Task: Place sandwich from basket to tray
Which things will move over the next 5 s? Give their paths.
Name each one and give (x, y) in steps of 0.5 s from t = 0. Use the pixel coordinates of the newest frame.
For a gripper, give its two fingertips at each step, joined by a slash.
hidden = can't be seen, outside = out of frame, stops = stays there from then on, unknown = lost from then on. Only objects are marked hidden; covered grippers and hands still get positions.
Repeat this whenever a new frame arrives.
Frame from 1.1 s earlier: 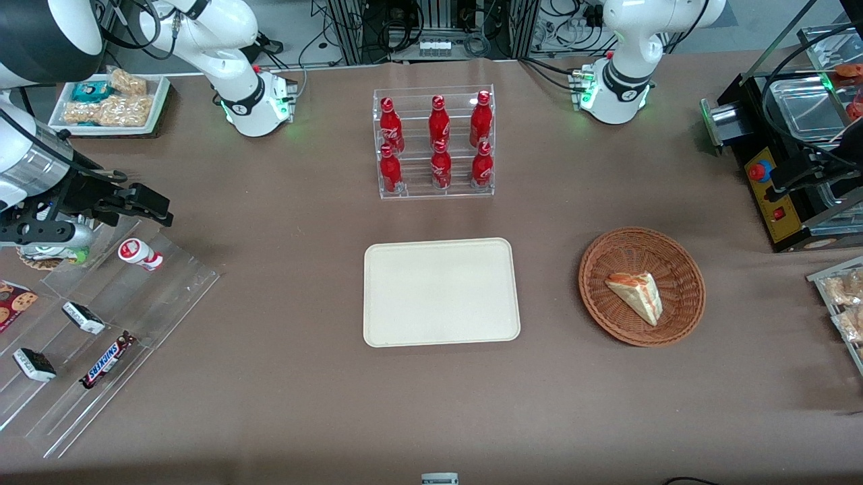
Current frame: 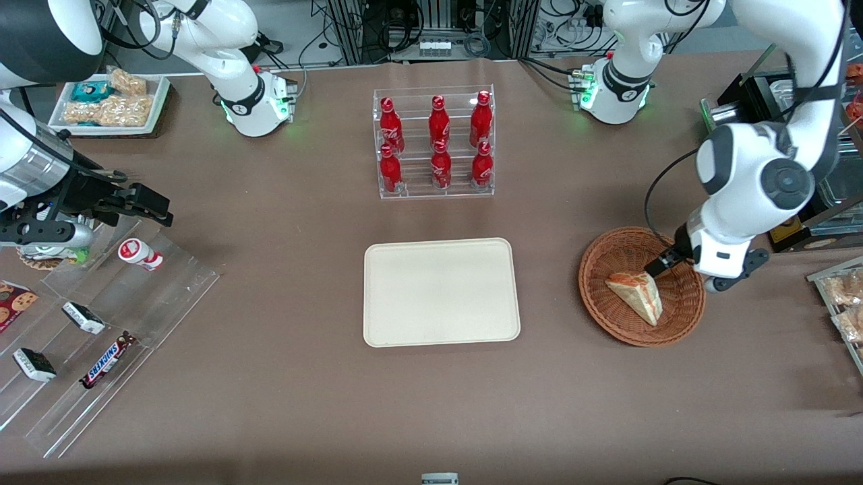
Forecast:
wedge sandwich: (636, 294) (636, 294) (636, 294) (644, 294) (592, 295) (523, 296) (454, 298) stops
gripper: (650, 273)/(679, 251) (637, 292)/(662, 269) (630, 293)/(650, 275) (644, 292)/(654, 284) (541, 263)/(548, 261) (456, 278)/(462, 278) (439, 290)/(468, 288) (520, 294)/(563, 274) (659, 249)/(706, 224) (738, 204)/(790, 193) (752, 212)/(810, 204)

